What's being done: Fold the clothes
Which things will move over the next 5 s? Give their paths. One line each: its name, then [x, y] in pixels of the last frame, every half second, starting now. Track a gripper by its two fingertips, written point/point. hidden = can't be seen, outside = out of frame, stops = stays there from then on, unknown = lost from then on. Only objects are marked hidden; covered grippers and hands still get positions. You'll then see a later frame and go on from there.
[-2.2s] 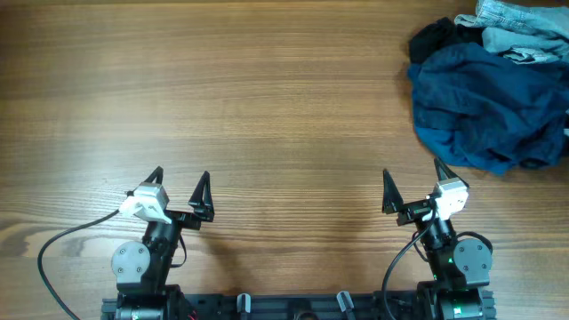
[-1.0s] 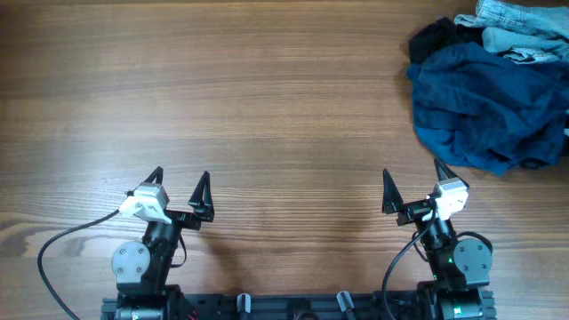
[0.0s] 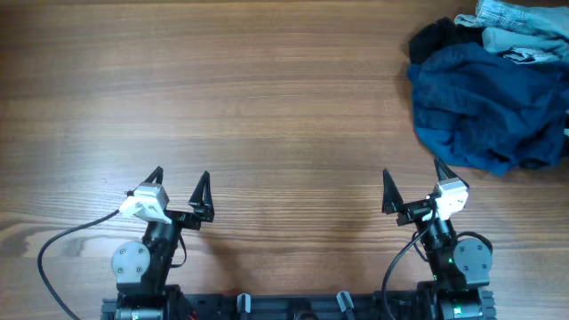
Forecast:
navy blue shorts: [494, 97] [494, 97] [494, 97] [494, 97] [494, 97] [494, 97] [494, 97] [494, 97] [494, 97] [501, 90] [449, 85]
robot's left gripper: [161, 168]/[205, 173] [161, 168]/[205, 173] [161, 168]/[205, 173] [167, 167]/[209, 174] [164, 142]/[206, 148] [178, 92]/[216, 83] [195, 90]/[228, 81] [195, 90]/[228, 81] [203, 87]/[238, 80] [205, 86]/[235, 80] [205, 86]/[232, 80]
robot's right gripper: [386, 171]/[433, 159] [386, 171]/[433, 159] [386, 171]/[433, 159] [386, 170]/[429, 159] [396, 142]/[441, 124] [371, 58]/[414, 50] [457, 48]/[500, 67] [549, 68]/outside [541, 89]/[547, 96] outside outside

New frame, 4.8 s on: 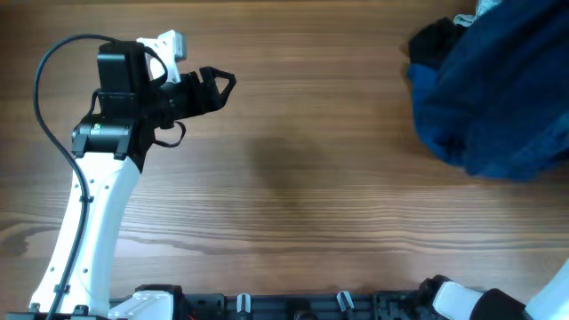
navy blue shorts: [505, 92] [365, 75] [410, 94] [377, 87] [382, 74] [370, 79] [321, 80] [275, 85] [281, 113] [277, 127] [266, 133]
robot's left gripper: [205, 85]/[234, 79] [224, 103]/[258, 105] [265, 90]/[299, 101] [294, 110]/[324, 132] [300, 134]/[337, 156] [321, 124]/[329, 128] [253, 81]/[253, 81] [197, 65]/[197, 65] [193, 94]/[193, 94] [221, 93]/[221, 93] [220, 94]/[220, 94]
robot's right gripper: outside outside outside outside outside outside outside outside [477, 52]/[477, 52] [393, 30]/[393, 30] [344, 44]/[377, 56]

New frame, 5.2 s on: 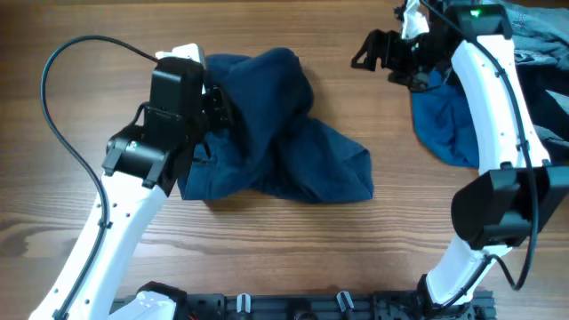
navy blue shorts: [262, 135] [262, 134] [259, 131] [259, 130] [257, 128] stops
robot's left gripper: [216, 93]/[216, 93] [215, 85]/[215, 85] [198, 84]/[198, 84] [198, 85]/[198, 85] [198, 88]/[198, 88] [198, 89]/[198, 89] stops
robot's right gripper: [353, 64]/[387, 77] [339, 127]/[358, 132] [336, 145]/[350, 151] [341, 143]/[344, 144] [349, 115]/[349, 115] [352, 100]/[358, 104] [324, 124]/[340, 132] [326, 113]/[327, 113] [353, 68]/[353, 69] [343, 95]/[362, 101] [326, 112]/[340, 113]

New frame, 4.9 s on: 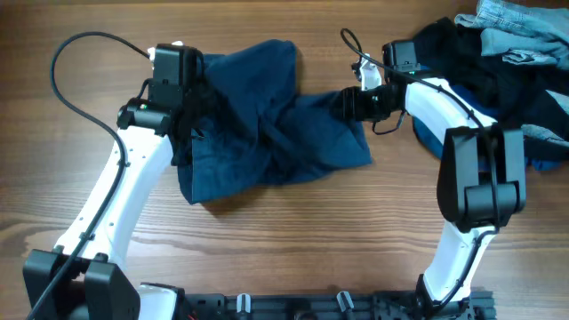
navy blue shorts: [258, 124] [257, 123] [258, 120] [257, 119] [250, 121] [246, 129] [245, 128] [244, 126] [244, 124] [244, 116] [242, 115]
robot's left gripper: [198, 93]/[198, 93] [198, 93]/[198, 93] [197, 95]/[198, 95] [172, 99]/[210, 87] [148, 130]/[196, 110] [168, 106]/[212, 92] [187, 171]/[234, 152] [208, 229]/[244, 208] [214, 205]/[226, 197] [202, 133]/[202, 133] [154, 157]/[190, 131]
robot's right gripper: [330, 111]/[346, 112] [320, 110]/[320, 110] [350, 62]/[351, 63] [352, 54]/[376, 65] [378, 75]/[408, 88] [377, 84]/[407, 96] stops

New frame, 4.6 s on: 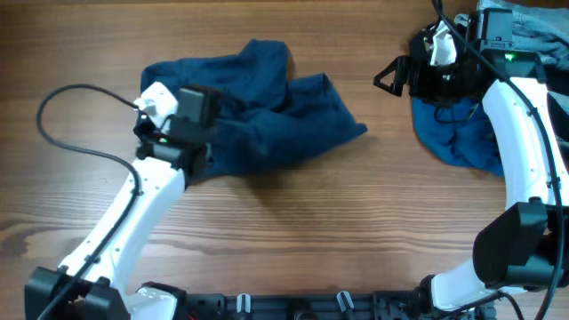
robot's left gripper: [181, 123]/[183, 122] [156, 180]/[194, 154] [165, 202]/[199, 175] [162, 192]/[193, 170] [172, 182]/[188, 170] [171, 183]/[185, 173] [174, 185]/[183, 178] [180, 181]/[180, 181] [157, 128]/[157, 128] stops
robot's right gripper: [376, 81]/[408, 90] [376, 84]/[409, 93] [376, 85]/[409, 91] [377, 83]/[410, 89] [377, 83]/[410, 88] [377, 83]/[410, 89] [376, 88]/[409, 94] [376, 89]/[409, 96] [373, 109]/[405, 118] [336, 162]/[360, 162] [332, 161]/[351, 160]

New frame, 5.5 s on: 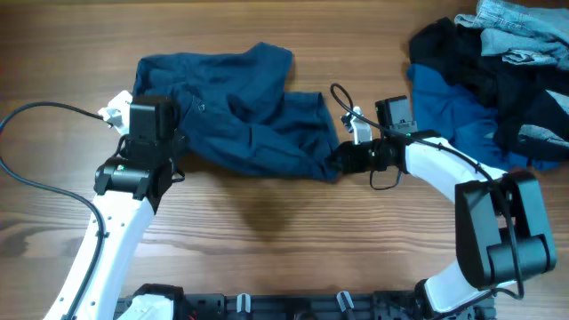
navy blue shorts: [232, 111] [213, 110] [207, 122] [202, 131] [202, 132] [201, 131] [201, 131] [201, 131] [199, 132] [194, 120] [190, 111]
robot's left gripper: [155, 131]/[156, 131] [120, 97]/[120, 97] [115, 98]/[115, 98] [101, 94]/[102, 94] [103, 95]/[103, 95] [103, 96]/[103, 96] [103, 96]/[103, 96] [103, 96]/[103, 96] [104, 96]/[104, 96] [104, 96]/[104, 96] [79, 71]/[80, 71]
robot's right gripper: [327, 163]/[327, 163] [381, 54]/[382, 54] [315, 135]/[335, 138] [273, 215]/[285, 214] [266, 229]/[281, 237] [261, 217]/[277, 226] [253, 205]/[268, 213] [245, 197]/[266, 207] [235, 211]/[252, 218] [233, 225]/[233, 225] [326, 86]/[327, 86]

